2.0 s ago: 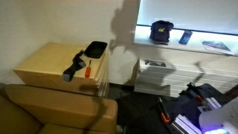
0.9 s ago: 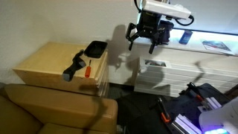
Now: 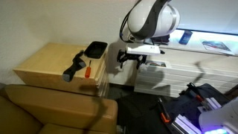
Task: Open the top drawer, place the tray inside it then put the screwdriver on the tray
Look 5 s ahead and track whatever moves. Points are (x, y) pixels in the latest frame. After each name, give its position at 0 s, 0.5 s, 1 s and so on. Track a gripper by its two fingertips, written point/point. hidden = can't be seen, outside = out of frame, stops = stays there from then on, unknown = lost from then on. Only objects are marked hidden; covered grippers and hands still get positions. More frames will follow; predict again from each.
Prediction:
gripper: (136, 68)/(121, 67) (129, 73)/(116, 73) (123, 71)/(111, 70) (115, 74)/(104, 73) (112, 74)/(100, 72) (111, 78)/(100, 75) (110, 78)/(99, 74) (108, 78)/(98, 74) (109, 77)/(98, 74) (114, 76)/(104, 71) (116, 71)/(107, 64)

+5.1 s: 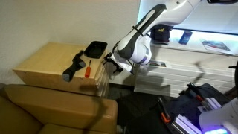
wooden top drawer: (79, 64) (79, 64) (79, 64) (79, 64) (84, 65) (101, 67) (116, 68) (118, 68) stops
gripper: (113, 72)/(104, 64) (113, 73)/(104, 66) (109, 75)/(100, 69) (109, 75)/(99, 70) (114, 72)/(104, 68) (134, 71)/(124, 67) (149, 72)/(139, 68) (150, 72)/(140, 67) (140, 62)/(131, 56) (132, 54)/(123, 47) (119, 55)/(111, 48)

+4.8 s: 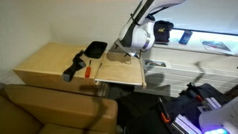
gripper: (125, 55)/(116, 48) (115, 56)/(107, 49) (114, 55)/(106, 48) (114, 54)/(106, 48) (112, 54)/(104, 47) (110, 56)/(102, 50) (110, 56)/(101, 50) (111, 58)/(102, 52) (111, 55)/(102, 50) (106, 52)/(98, 47) (106, 54)/(98, 49)

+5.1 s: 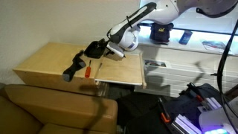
wooden top drawer: (118, 68) (118, 68) (118, 68) (118, 68) (118, 68) (118, 68) (118, 68) (118, 68) (119, 68) (123, 68) (123, 68)
black plastic tray: (96, 50) (96, 50) (94, 49) (94, 49) (95, 50) (97, 51) (102, 53) (106, 56) (124, 64) (132, 65) (128, 63)
flat grey rectangular item: (96, 70) (96, 70) (96, 70) (96, 70) (96, 70) (96, 70) (96, 70) (96, 70) (97, 70) (101, 70) (101, 70)
gripper: (106, 54)/(98, 49) (105, 54)/(98, 49) (102, 53)/(100, 51) (102, 53)/(101, 53) (103, 55)/(102, 55) (105, 55)/(104, 55) (106, 58)/(106, 58) (107, 61)/(106, 61) (126, 73)/(126, 72) (140, 73)/(139, 73) (131, 70)/(131, 70)

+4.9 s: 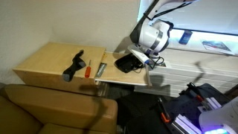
black plastic tray: (129, 63) (120, 67) (122, 67) (124, 66) stops
gripper: (133, 70)/(132, 69) (127, 76)/(126, 76) (131, 73)/(130, 73) (135, 72)/(130, 70) (135, 68)/(126, 65) (127, 56)/(114, 52) (109, 55)/(96, 52) (104, 66)/(92, 65) (94, 66)/(81, 66) (94, 69)/(84, 71) (92, 70)/(87, 70)

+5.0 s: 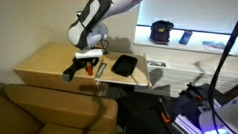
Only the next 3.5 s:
orange-handled screwdriver: (89, 68) (93, 62) (107, 52) (122, 59) (129, 64) (125, 65) (121, 66) (121, 66)
gripper: (92, 70)/(87, 70) (96, 62)/(91, 62) (110, 52)/(106, 51) (131, 62)/(127, 60) (130, 63)/(126, 62) (124, 69)/(120, 68) (123, 68)/(119, 67) (126, 68)/(118, 65)

